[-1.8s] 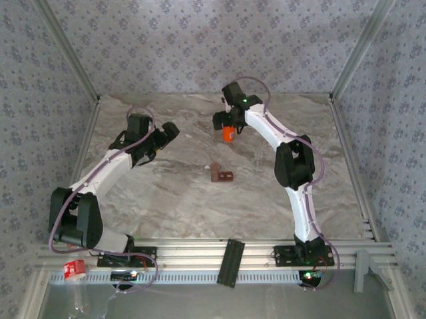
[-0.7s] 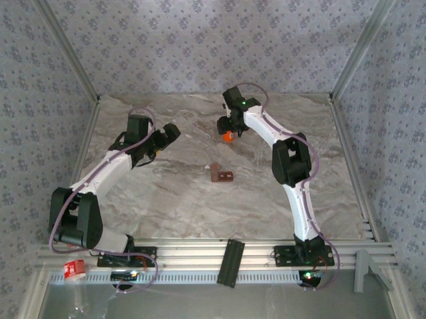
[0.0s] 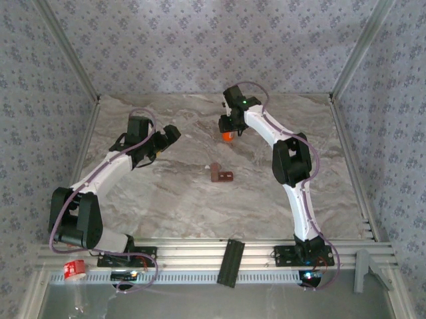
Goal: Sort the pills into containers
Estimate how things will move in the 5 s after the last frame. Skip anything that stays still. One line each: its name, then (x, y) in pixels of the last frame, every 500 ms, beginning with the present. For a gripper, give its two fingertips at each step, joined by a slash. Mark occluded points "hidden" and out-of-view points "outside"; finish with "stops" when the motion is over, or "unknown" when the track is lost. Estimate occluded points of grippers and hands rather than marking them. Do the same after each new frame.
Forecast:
orange pill bottle: (228, 133) (226, 130) (231, 124) (234, 121) (227, 122) (220, 124) (216, 124) (216, 125) (218, 125) (220, 125) (222, 124)
robot's left gripper: (162, 148)/(177, 135) (160, 144)/(179, 134) (184, 130)/(204, 136) (203, 124)/(219, 137) (215, 121)/(226, 138) (217, 118)/(228, 136) (219, 117)/(229, 132) (221, 120)/(229, 132) (224, 122)/(230, 132) stops
robot's right gripper: (224, 129)/(234, 128) (224, 125)/(234, 124) (235, 116)/(246, 116) (235, 114)/(245, 113) (229, 113)/(239, 113) (218, 120)/(227, 120) (216, 121)/(225, 121) (216, 123)/(225, 123) stops

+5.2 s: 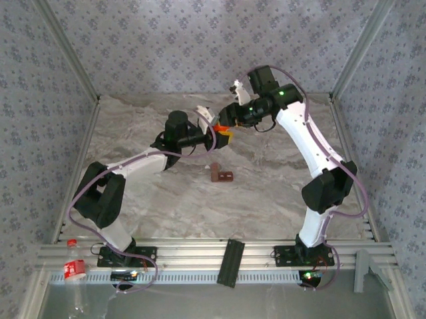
robot's right gripper: (219, 123)/(229, 124) (246, 113)/(259, 116) (235, 101)/(247, 107) (225, 107)/(235, 113) (224, 111)/(233, 115) (225, 113)/(231, 113) (233, 107)/(242, 108) (231, 103)/(243, 111) (224, 107)/(235, 114) (225, 109)/(233, 113) (226, 111)/(232, 111)

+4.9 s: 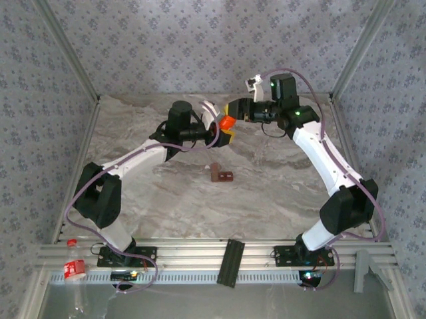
robot's right gripper: (225, 110)/(232, 112) (228, 112)/(234, 110) (242, 100)/(253, 108) (228, 108)/(240, 116) (224, 110)/(236, 117) (224, 113)/(232, 116) (230, 114)/(233, 113) (238, 102)/(249, 107) (227, 110)/(241, 114) (224, 111)/(238, 115) (226, 112)/(233, 113)

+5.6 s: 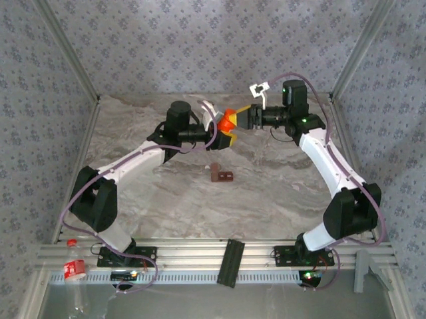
robot's right gripper: (231, 117)/(235, 114) (239, 106)/(249, 111) (225, 107)/(238, 114) (223, 110)/(231, 115) (226, 112)/(231, 113) (228, 112)/(232, 111) (239, 101)/(250, 107) (227, 110)/(240, 116) (224, 111)/(234, 116) (228, 114)/(234, 114) (231, 118)/(236, 115)

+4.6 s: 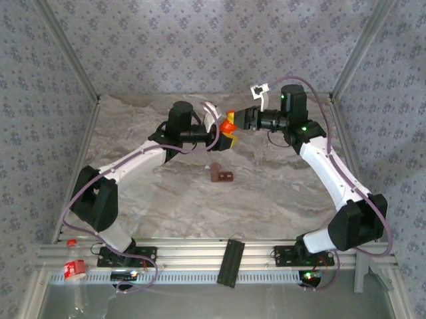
robot's right gripper: (230, 116)/(235, 115) (233, 117)/(239, 114) (237, 109)/(249, 113) (227, 109)/(240, 114) (225, 111)/(235, 114) (228, 116)/(234, 114) (233, 116)/(239, 113) (236, 112)/(250, 114) (228, 112)/(242, 115) (226, 111)/(237, 113) (229, 112)/(236, 111)

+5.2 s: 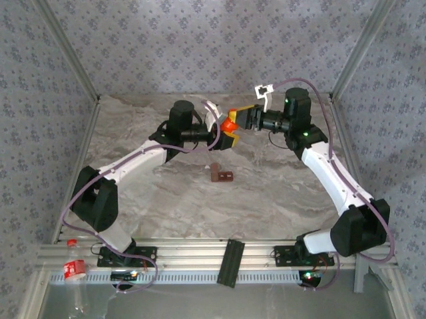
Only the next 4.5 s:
orange pill bottle: (229, 124) (230, 124) (228, 122) (225, 123) (222, 123) (220, 124) (217, 126) (209, 135) (204, 148) (202, 159)
orange bottle cap: (233, 115) (234, 114) (242, 109) hidden hidden (266, 165) (266, 165) (266, 165) hidden hidden
robot's left gripper: (234, 128)/(238, 137) (234, 127)/(238, 136) (232, 126)/(237, 136) (228, 129)/(233, 138) (224, 127)/(230, 137) (222, 128)/(228, 137) (219, 131)/(226, 139) (208, 139)/(217, 146) (202, 153)/(210, 159) (198, 167)/(206, 174)
robot's right gripper: (232, 114)/(237, 112) (233, 113)/(236, 110) (240, 108)/(243, 106) (257, 120)/(265, 121) (261, 151)/(271, 153) (259, 159)/(272, 162) (260, 151)/(276, 156) (245, 149)/(260, 153) (237, 162)/(250, 164) (236, 168)/(250, 169)

